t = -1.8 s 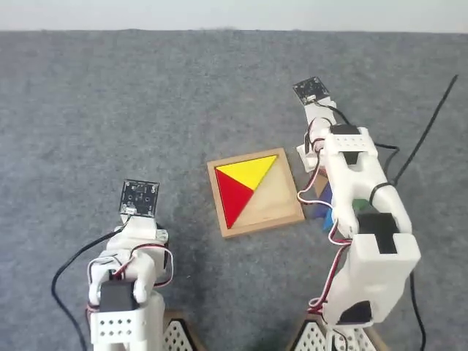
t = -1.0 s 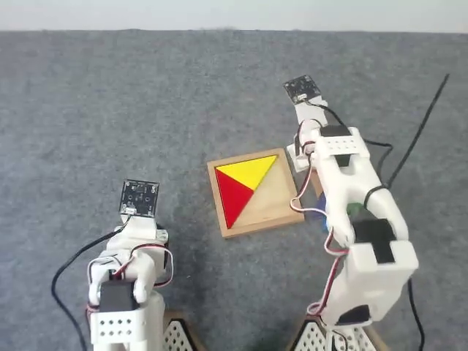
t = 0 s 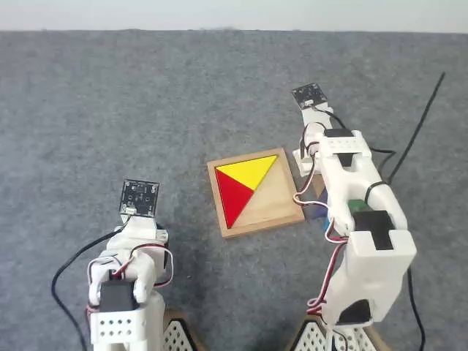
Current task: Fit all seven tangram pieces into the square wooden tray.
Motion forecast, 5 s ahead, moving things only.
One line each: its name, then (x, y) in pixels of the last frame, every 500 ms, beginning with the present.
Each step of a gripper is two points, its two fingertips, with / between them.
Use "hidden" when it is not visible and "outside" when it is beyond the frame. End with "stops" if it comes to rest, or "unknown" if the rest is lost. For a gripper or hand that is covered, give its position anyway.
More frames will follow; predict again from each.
orange parallelogram piece: hidden hidden (314, 158) hidden hidden (327, 162) (340, 159) (335, 159) (326, 159) (318, 159) (308, 160)
right gripper: (306, 168)/(325, 162) (314, 167)/(332, 163) (316, 166)/(334, 163) (298, 164)/(319, 159) (302, 160)/(323, 156) (316, 163)/(336, 160) (331, 159)/(349, 157) (326, 162)/(343, 156) (318, 162)/(335, 156) (310, 162)/(327, 156) (300, 163)/(317, 158)

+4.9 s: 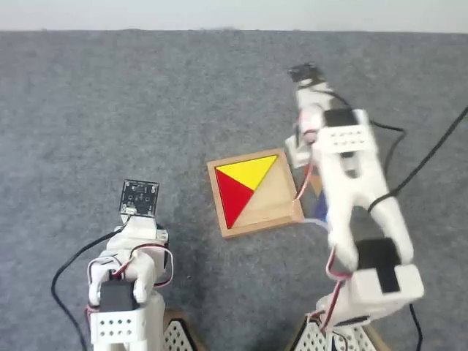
orange parallelogram piece: (312, 159) (295, 166) (279, 173) (276, 177) stops
right gripper: (303, 162)/(320, 156) (287, 169)/(304, 164) (271, 176)/(288, 171) (268, 179)/(284, 174) (267, 179)/(287, 173) (270, 181)/(290, 174) (291, 181)/(310, 176) (307, 183)/(327, 180) (307, 186)/(326, 181) (307, 182)/(326, 179) (304, 183)/(321, 179)

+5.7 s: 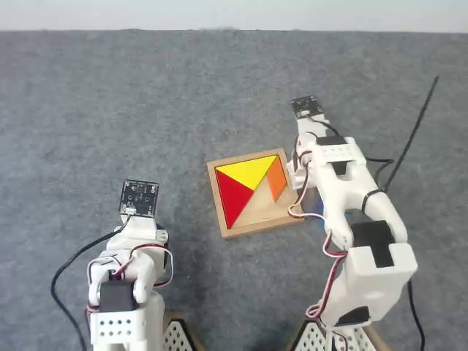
small tan triangle piece: (307, 184) (307, 186) (289, 188) (268, 193) (264, 196) hidden hidden hidden hidden hidden hidden
right gripper: (301, 184)/(315, 181) (301, 184)/(314, 180) (283, 184)/(297, 181) (263, 188)/(277, 185) (257, 191)/(271, 187) (255, 196)/(268, 191) (255, 203)/(267, 197) (253, 207)/(265, 201) (246, 214)/(257, 207) (249, 212)/(260, 206) (252, 211)/(263, 204)

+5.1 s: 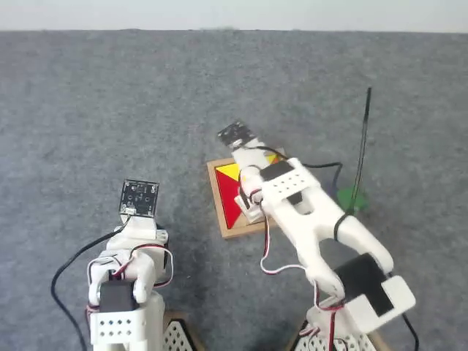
right gripper: (253, 211)/(264, 204) (252, 214)/(262, 207) (246, 222)/(255, 215) (250, 207)/(259, 201) (255, 204)/(265, 199) (260, 205)/(270, 200) (265, 205)/(275, 200) (254, 208)/(263, 202) (262, 217)/(271, 211) (265, 222)/(274, 216) (267, 216)/(276, 210)

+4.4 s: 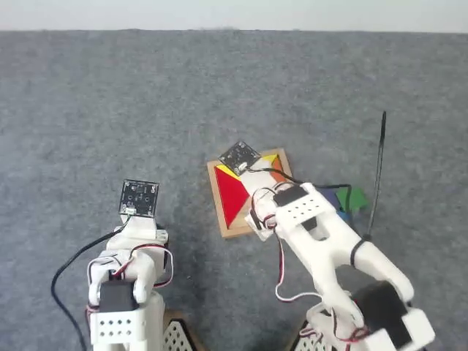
small tan triangle piece: hidden (257, 208) (257, 207) (258, 205) hidden hidden hidden hidden (266, 188) stops
right gripper: (265, 224)/(273, 217) (267, 217)/(275, 211) (267, 208)/(276, 202) (266, 204)/(275, 198) (259, 214)/(268, 207) (248, 226)/(256, 219) (261, 211)/(270, 205) (268, 202)/(277, 196) (273, 194)/(282, 189) stops

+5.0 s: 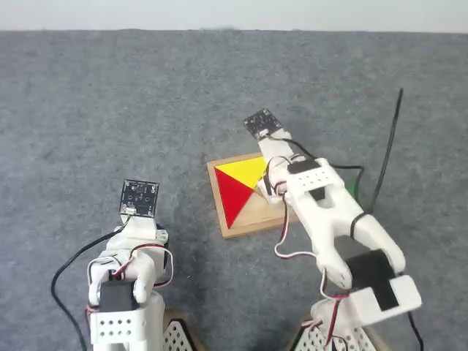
large red triangle piece: (232, 195) (233, 195) (233, 195) (234, 195) (237, 195) (237, 195) (237, 195) (235, 193) (227, 186) stops
right gripper: (275, 197)/(284, 192) (275, 195)/(284, 189) (268, 209)/(277, 204) (268, 211)/(277, 205) (277, 204)/(286, 198) (293, 203)/(302, 198) (309, 201)/(319, 198) (317, 202)/(328, 199) (295, 208)/(305, 204) (333, 200)/(344, 198) (337, 198)/(350, 197)

